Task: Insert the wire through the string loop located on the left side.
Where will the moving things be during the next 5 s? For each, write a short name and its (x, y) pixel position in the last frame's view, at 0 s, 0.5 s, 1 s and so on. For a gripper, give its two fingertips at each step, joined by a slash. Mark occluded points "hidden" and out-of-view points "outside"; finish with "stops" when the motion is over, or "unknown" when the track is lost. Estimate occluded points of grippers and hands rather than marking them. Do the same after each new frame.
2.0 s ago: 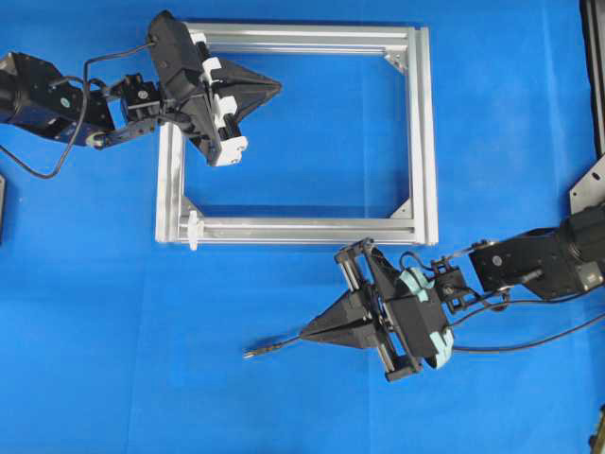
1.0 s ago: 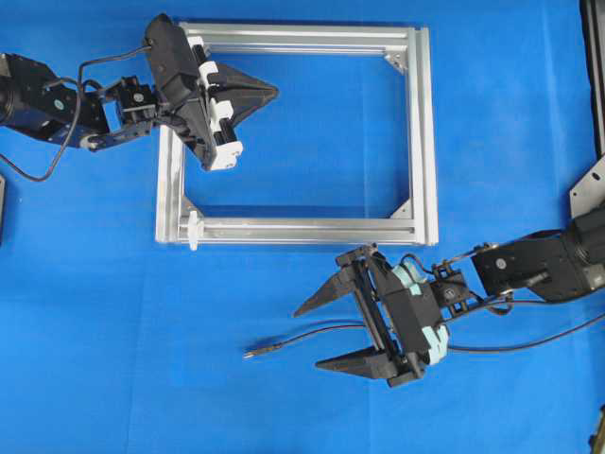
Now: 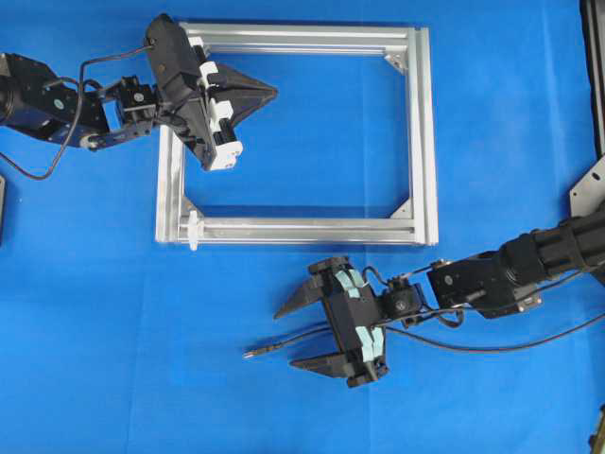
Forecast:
black wire with plug: (424, 340) (423, 339) (423, 339) (423, 338) (423, 336) (423, 336) (423, 332) (421, 290) (421, 268) (404, 269) (395, 270)
robot's right gripper: (290, 372)/(277, 319) (284, 346)/(283, 342) (285, 344)/(284, 343) (286, 341)/(286, 341) (287, 341)/(287, 340) (288, 340)/(287, 340) (287, 340)/(287, 339) (287, 260)/(287, 259) (291, 220)/(291, 219) (258, 226)/(258, 225) (232, 229)/(232, 228)

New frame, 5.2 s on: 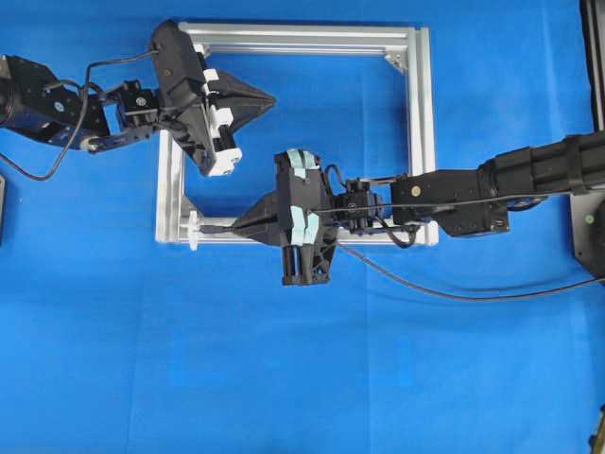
black wire with plug: (392, 270) (392, 270) (390, 269) (387, 268) (382, 268) (375, 268) stops
robot's left gripper: (267, 106)/(268, 110) (267, 106)/(268, 110) (267, 106)/(268, 110) (267, 106)/(268, 110) (267, 106)/(268, 110) (267, 106)/(268, 110) (253, 106)/(254, 110) (182, 120)/(183, 124) (151, 119)/(152, 123) (148, 179)/(148, 183) (128, 233)/(127, 238)
robot's right gripper: (232, 228)/(232, 228) (232, 229)/(232, 228) (232, 229)/(232, 228) (232, 228)/(232, 228) (209, 231)/(209, 230) (192, 232)/(192, 232) stops

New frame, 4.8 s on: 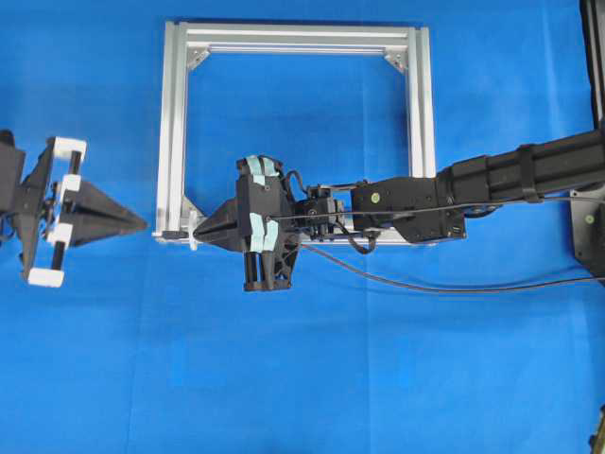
black wire with plug: (374, 269) (374, 269) (374, 269) (374, 269) (374, 269) (374, 269) (374, 268) (374, 267) (374, 267) (363, 267) (343, 269)
robot's left gripper: (131, 226)/(130, 231) (129, 231)/(128, 236) (137, 201)/(127, 256) (152, 202)/(141, 266) (168, 206)/(159, 266) (168, 206)/(159, 266) (166, 222)/(162, 248) (165, 231)/(164, 240) (165, 231)/(163, 240) (138, 227)/(136, 236) (94, 232)/(91, 242)
robot's right gripper: (193, 235)/(193, 234) (193, 235)/(193, 234) (193, 235)/(193, 234) (193, 235)/(193, 234) (193, 234)/(193, 234) (193, 235)/(193, 234) (193, 235)/(193, 234) (195, 234)/(195, 233) (195, 264)/(199, 206) stops

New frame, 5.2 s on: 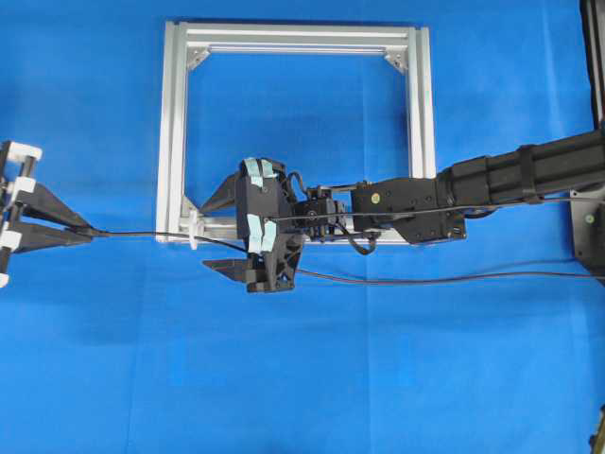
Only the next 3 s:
robot's left gripper: (81, 231)/(78, 241) (77, 229)/(74, 239) (85, 192)/(73, 251) (85, 191)/(74, 248) (86, 183)/(73, 243) (87, 177)/(75, 238) (87, 177)/(75, 237)
robot's right gripper: (197, 267)/(200, 206) (197, 267)/(200, 207) (197, 267)/(200, 207) (197, 267)/(201, 207) (194, 255)/(198, 188) (194, 251)/(198, 182) (194, 250)/(198, 181)

